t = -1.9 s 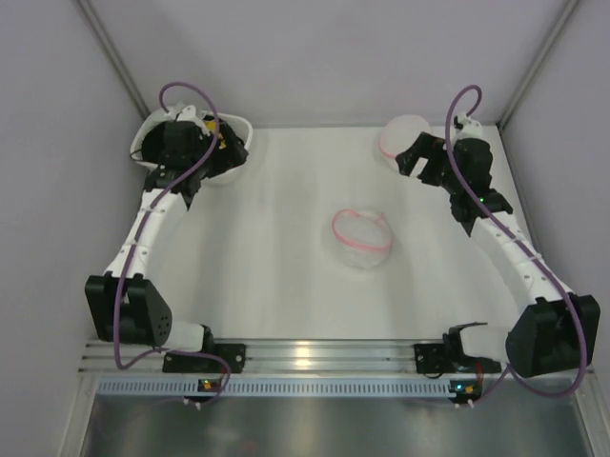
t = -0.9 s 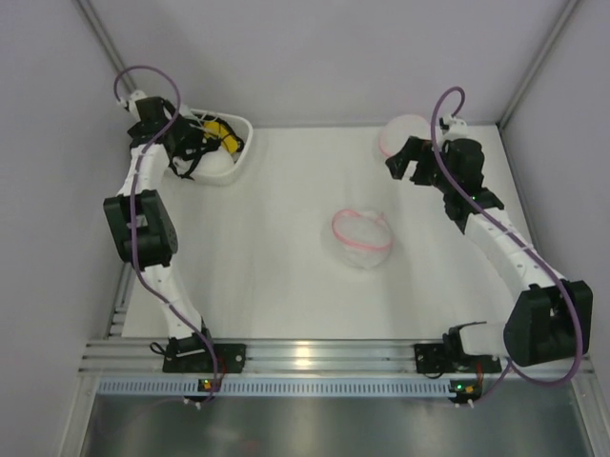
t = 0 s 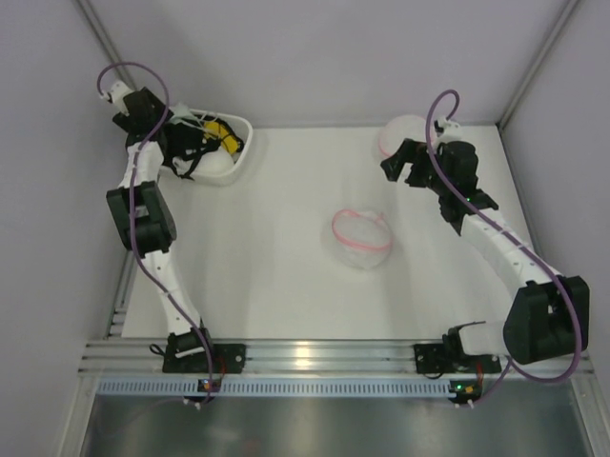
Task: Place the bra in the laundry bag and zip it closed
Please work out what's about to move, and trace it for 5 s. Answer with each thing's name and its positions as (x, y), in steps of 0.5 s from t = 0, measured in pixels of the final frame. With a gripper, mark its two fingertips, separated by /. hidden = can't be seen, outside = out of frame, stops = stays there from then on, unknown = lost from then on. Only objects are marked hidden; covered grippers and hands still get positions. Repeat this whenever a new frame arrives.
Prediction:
pale green bra: (181, 115) (181, 115) (179, 117) (212, 114) (225, 115) (233, 127) (249, 129) (226, 105) (203, 67) (223, 102) (223, 128)
black bra: (188, 145) (188, 145) (187, 145) (187, 145) hidden hidden (200, 162) (203, 158) (207, 149) stops
robot's left gripper: (143, 124)/(160, 107) (158, 120)/(158, 120) (158, 111)/(158, 111) (204, 96)/(204, 96) (230, 77)/(230, 77) (259, 87)/(259, 87) (263, 81)/(263, 81) (215, 52)/(215, 52) outside (198, 43)/(198, 43) (187, 83)/(187, 83)
robot's right gripper: (382, 162)/(410, 165) (381, 163)/(409, 166) (379, 163)/(407, 167) (373, 168)/(399, 170) (347, 178)/(370, 172) (302, 164)/(326, 148) (269, 146)/(287, 129) (281, 129)/(285, 127) (294, 132)/(299, 130) (302, 140)/(308, 138) (311, 141)/(318, 139)

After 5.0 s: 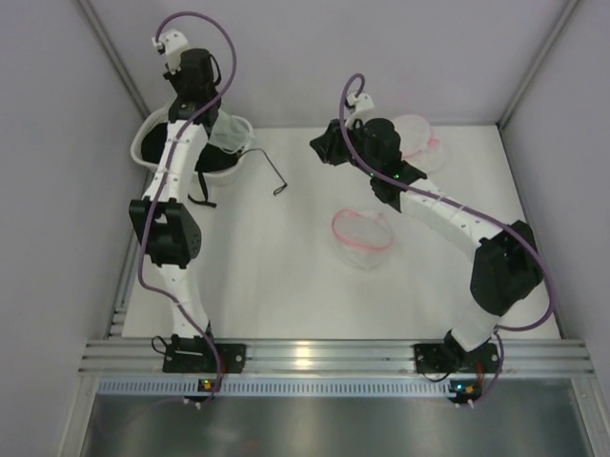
pale green bra: (221, 129) (203, 131) (223, 125) (291, 127) (332, 173) (359, 188) (365, 189) stops
black bra: (210, 151) (210, 150) (210, 149) (210, 149) (210, 149) (210, 149) (210, 149) (210, 149) (215, 149) (250, 144) (246, 152)
robot's left gripper: (183, 82)/(183, 82) (192, 103)/(192, 103) (226, 76)/(226, 76) (289, 69)/(289, 69) (339, 142)/(341, 142) (269, 152)/(299, 149) (265, 183)/(289, 169) (273, 190)/(292, 173) (282, 168)/(282, 168) (280, 97)/(280, 97) (222, 66)/(222, 66)
robot's right gripper: (311, 141)/(318, 139) (312, 143)/(318, 141) (308, 146)/(319, 143) (393, 138)/(410, 144) (399, 148)/(419, 153) (389, 158)/(408, 162) (386, 162)/(405, 166) (390, 163)/(410, 167) stops

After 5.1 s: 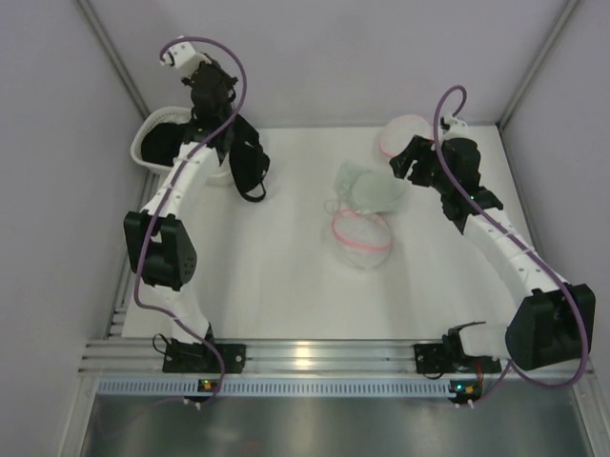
pale green bra: (369, 189) (369, 189) (369, 189) (369, 189) (369, 189) (369, 189) (370, 190) (370, 187) (364, 180) (338, 147) (308, 131)
black bra: (243, 154) (176, 100) (198, 133) (195, 139) stops
robot's left gripper: (213, 61)/(213, 61) (160, 2)/(160, 2) (196, 89)/(204, 84) (183, 81)/(215, 66) (276, 113)/(308, 108) (325, 162)/(351, 158) (341, 192)/(364, 189) (354, 190)/(366, 187) (355, 176)/(355, 176) (292, 123)/(322, 126) (266, 155)/(289, 150)
robot's right gripper: (393, 160)/(413, 164) (388, 163)/(407, 168) (386, 163)/(408, 168) (389, 162)/(413, 170) (388, 176)/(406, 183) (390, 189)/(406, 196) (398, 195)/(398, 195) (393, 188)/(393, 188) (387, 174)/(387, 174) (358, 138)/(358, 138) (333, 118)/(333, 118)

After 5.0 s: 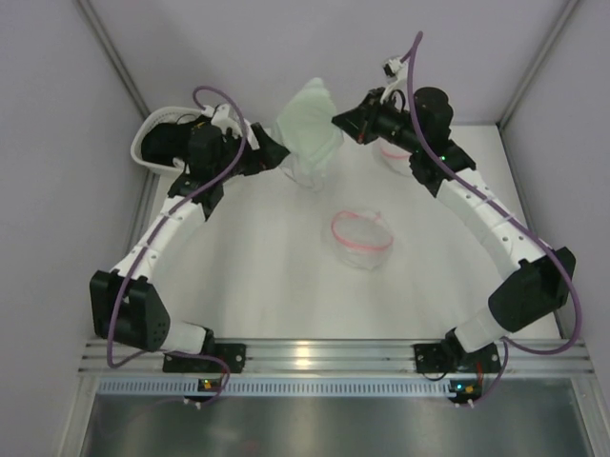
pale green bra: (308, 130) (306, 164) (309, 197) (310, 193) (312, 187) (306, 175) (281, 140) (263, 120) (277, 135) (281, 172) (261, 176)
robot's left gripper: (266, 155)/(289, 150) (255, 134)/(281, 140) (268, 144)/(288, 169) (277, 149)/(293, 176) (286, 150)/(303, 176) (309, 167)/(309, 167) (294, 137)/(295, 137) (255, 115)/(255, 115) (278, 130)/(279, 130) (264, 163)/(264, 163) (241, 169)/(241, 169)
robot's right gripper: (333, 118)/(333, 118) (325, 136)/(325, 136) (323, 166)/(323, 166) (328, 156)/(328, 156) (328, 154)/(328, 154) (328, 154)/(328, 154) (330, 143)/(348, 121) (355, 148)/(384, 141) (364, 195)/(392, 186) (355, 244)/(376, 228) (350, 243)/(368, 227)

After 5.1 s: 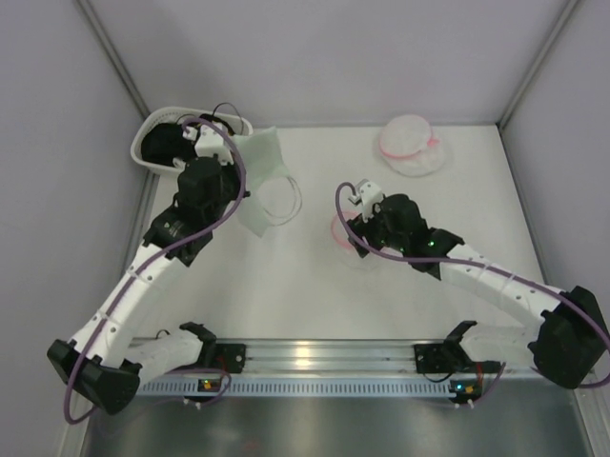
pale green bra: (258, 176) (257, 177) (257, 178) (258, 180) (258, 182) (258, 182) (260, 183) (270, 181) (302, 168) (332, 189) (332, 218)
white mesh laundry bag with pink zipper: (361, 238) (361, 238) (361, 238) (355, 238) (346, 237) (344, 237) (341, 236) (324, 238) (326, 233) (330, 230) (338, 225)
robot's left gripper: (242, 170)/(242, 170) (242, 170)/(243, 170) (242, 170)/(243, 170) (244, 171)/(244, 171) (244, 173)/(245, 173) (244, 174)/(245, 174) (247, 174)/(248, 174) (254, 174)/(255, 174) (291, 162)/(292, 162) (324, 193)/(325, 193) (320, 226)/(320, 226)
robot's right gripper: (349, 238)/(367, 223) (343, 252)/(354, 239) (351, 243)/(351, 243) (342, 229)/(342, 229) (330, 237)/(340, 230) (333, 235)/(334, 235) (328, 216)/(328, 216) (341, 203)/(341, 203) (351, 194)/(351, 194) (365, 184)/(365, 184) (369, 179)/(369, 179)

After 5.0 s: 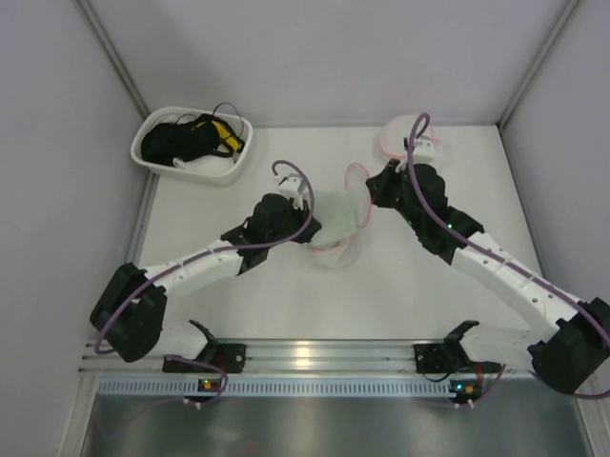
pale green bra: (332, 218) (345, 226) (354, 237) (353, 238) (351, 235) (355, 237) (351, 235) (335, 221) (339, 206) (343, 228) (344, 228)
white mesh laundry bag with pink zipper: (338, 225) (349, 225) (356, 230) (357, 232) (357, 235) (360, 237) (357, 234) (343, 218) (347, 201) (346, 225) (345, 228)
robot's left gripper: (320, 226)/(320, 226) (334, 236)/(334, 237) (332, 239)/(350, 247) (297, 195)/(327, 197) (292, 226)/(317, 225) (319, 237)/(334, 238) (324, 228)/(324, 228) (304, 188)/(304, 188) (312, 181)/(312, 181) (325, 209)/(325, 209) (321, 219)/(321, 219)
robot's right gripper: (369, 179)/(369, 179) (367, 169)/(367, 169) (375, 169)/(375, 169) (389, 181)/(389, 181) (392, 201)/(392, 201) (392, 205)/(392, 205) (397, 203)/(397, 203) (397, 185)/(397, 185) (393, 166)/(393, 166) (382, 179)/(382, 179) (354, 196)/(354, 196)

